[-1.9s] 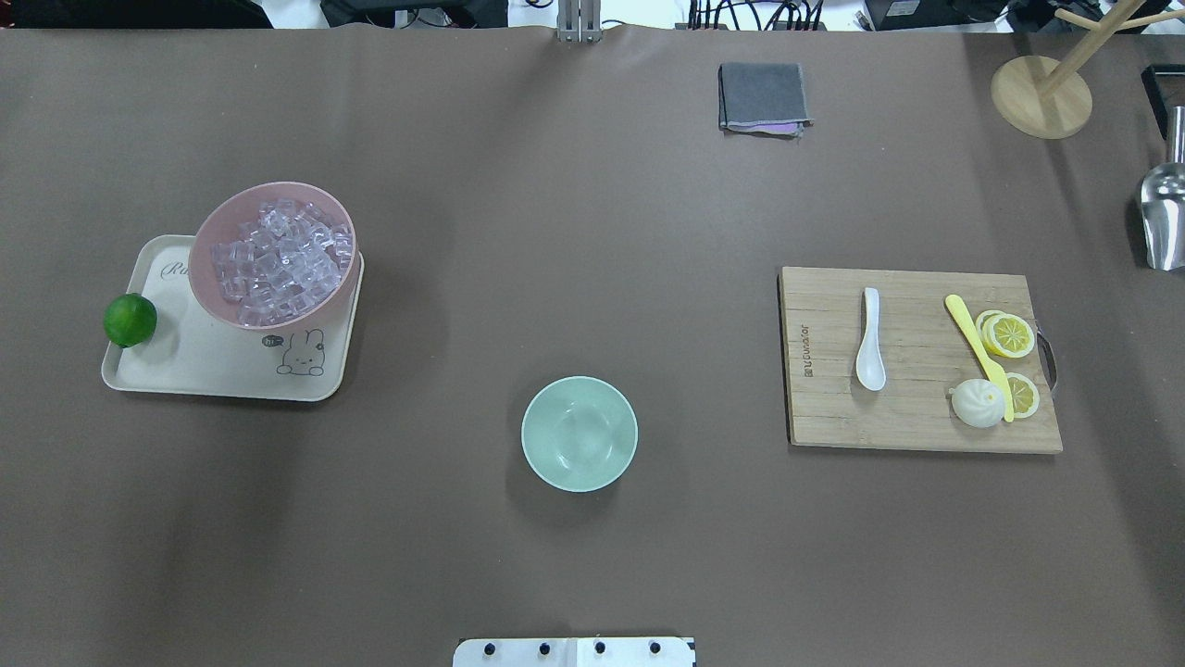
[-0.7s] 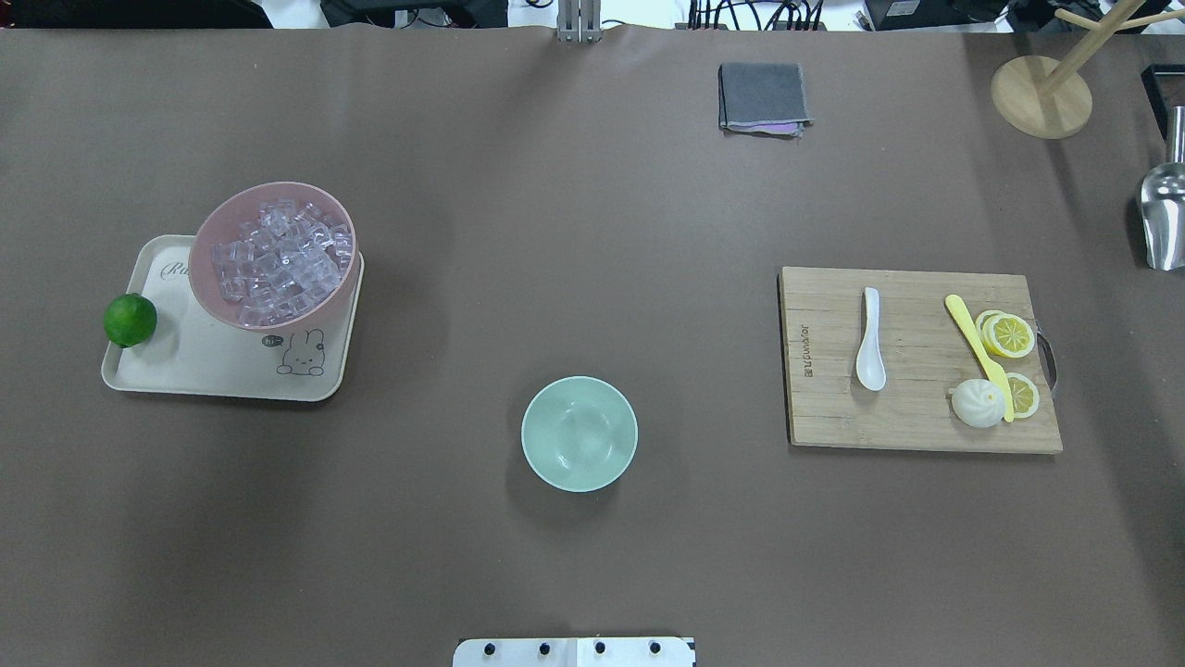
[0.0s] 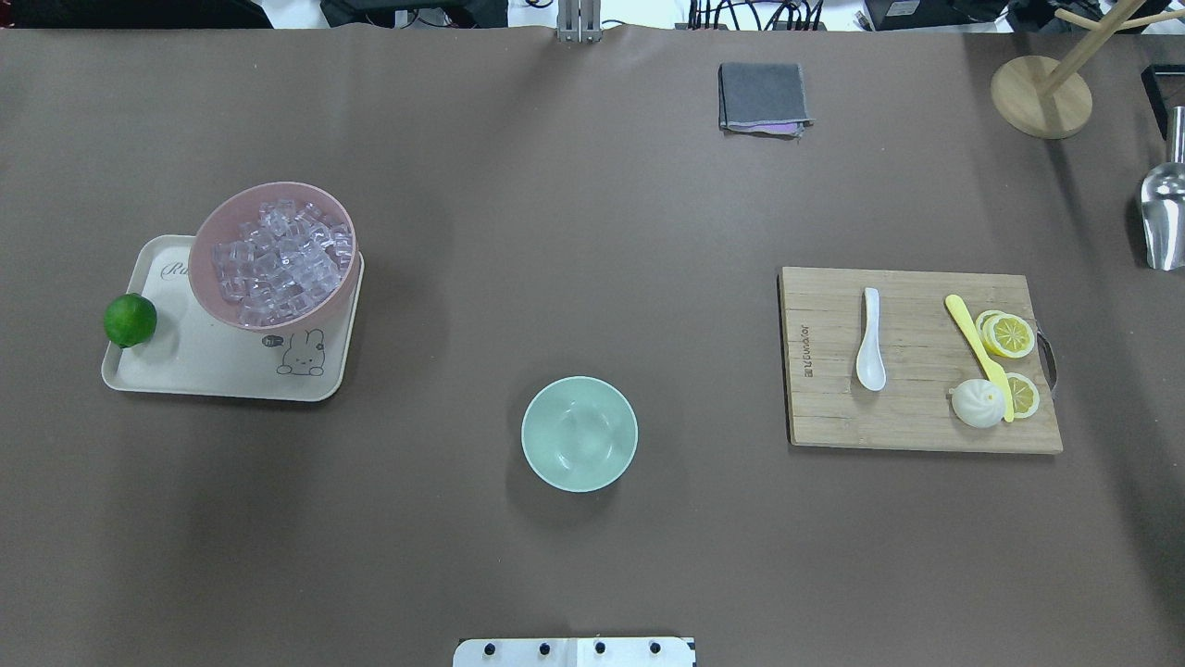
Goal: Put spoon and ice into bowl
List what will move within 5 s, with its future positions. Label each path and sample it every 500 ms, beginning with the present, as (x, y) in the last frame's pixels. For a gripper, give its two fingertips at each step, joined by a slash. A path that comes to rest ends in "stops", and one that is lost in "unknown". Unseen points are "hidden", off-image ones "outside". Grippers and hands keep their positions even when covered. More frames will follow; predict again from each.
robot's left gripper: outside outside outside (103, 198)/(163, 219) (231, 228)/(292, 249) (267, 239)/(327, 260) (277, 248)/(330, 267) (290, 244)/(341, 263) (293, 245)/(340, 263) (301, 245)/(342, 260) (311, 247)/(338, 258)
robot's right gripper: outside outside (1071, 233)/(1138, 213) (940, 254)/(1010, 242) (863, 274)/(933, 266) (854, 276)/(924, 268) stops

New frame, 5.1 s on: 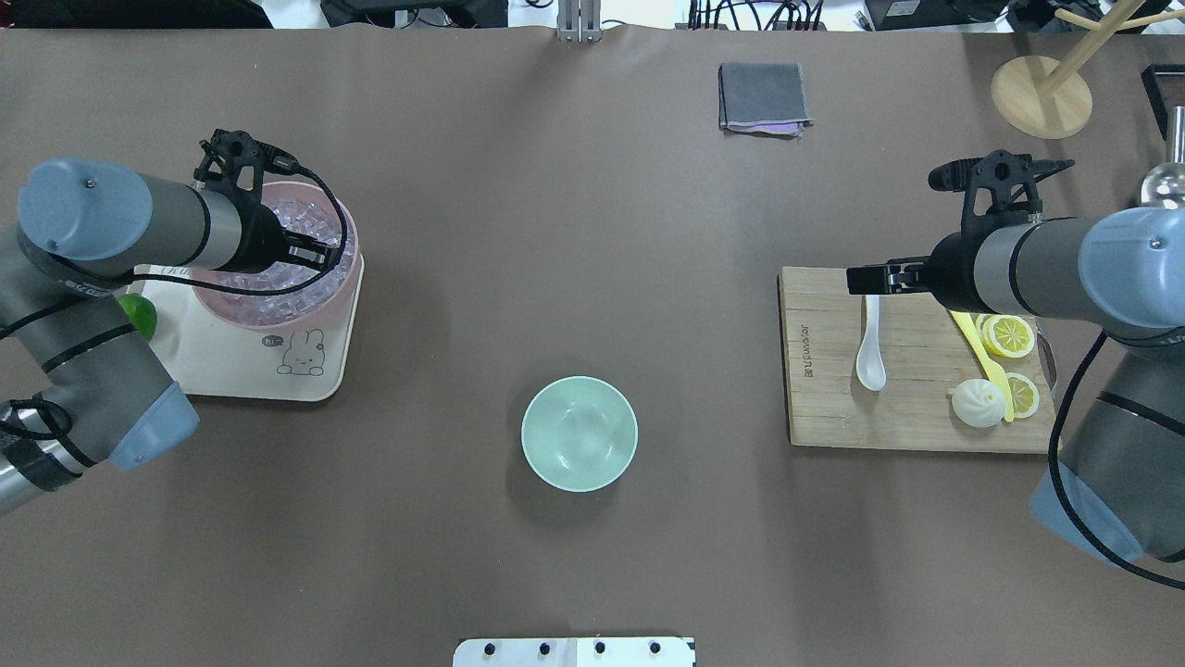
clear ice cube: (339, 258) (341, 255) (361, 253) (456, 316) (548, 405) (569, 433) stops
robot's left gripper: (314, 248)/(337, 257) (323, 243)/(340, 249) (350, 232)/(367, 236) (444, 291)/(461, 291) (550, 388)/(568, 387) (566, 436)/(584, 437) (543, 437)/(604, 442) (478, 352)/(551, 357) (201, 205)/(274, 219) outside/(41, 165) outside/(15, 162)
robot's right gripper: (850, 279)/(920, 270) (850, 278)/(919, 269) (846, 278)/(915, 269) (844, 281)/(915, 274) (855, 275)/(927, 269) (857, 269)/(930, 263) (860, 267)/(933, 260) (855, 262)/(927, 261) (851, 263)/(919, 270) (846, 290)/(909, 300) (858, 307)/(897, 314)

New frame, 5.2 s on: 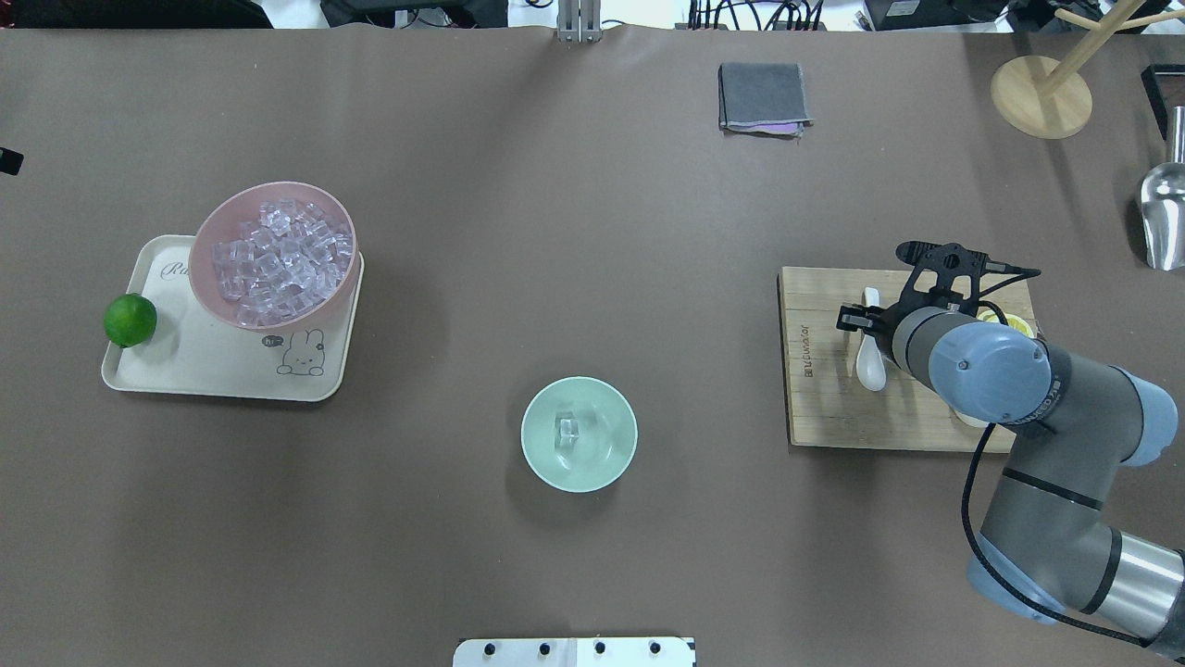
white ceramic spoon: (870, 345) (868, 344) (856, 339) (809, 323) hidden hidden hidden hidden hidden (598, 422) (598, 422)
robot's left gripper: outside/(15, 162) outside/(15, 162) outside/(15, 162) outside/(8, 166) outside outside outside outside outside outside outside
robot's right gripper: (854, 313)/(893, 319) (851, 318)/(884, 324) (851, 315)/(862, 317) (806, 296)/(817, 299) (724, 297)/(735, 303) (637, 348)/(648, 354) (610, 381)/(622, 387) (580, 373)/(640, 396) (626, 287)/(704, 302) (796, 209)/(877, 195) (1052, 196)/(1123, 160)

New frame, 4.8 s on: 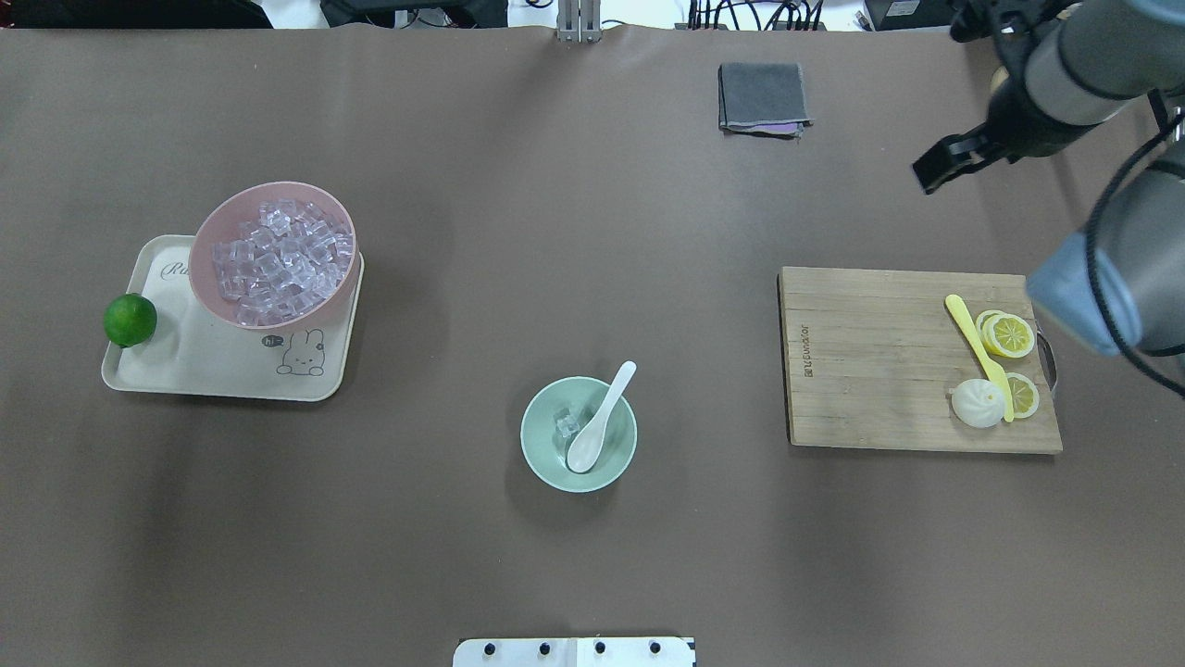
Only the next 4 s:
robot's right gripper: (935, 189)/(1012, 160) outside outside outside outside outside outside stops

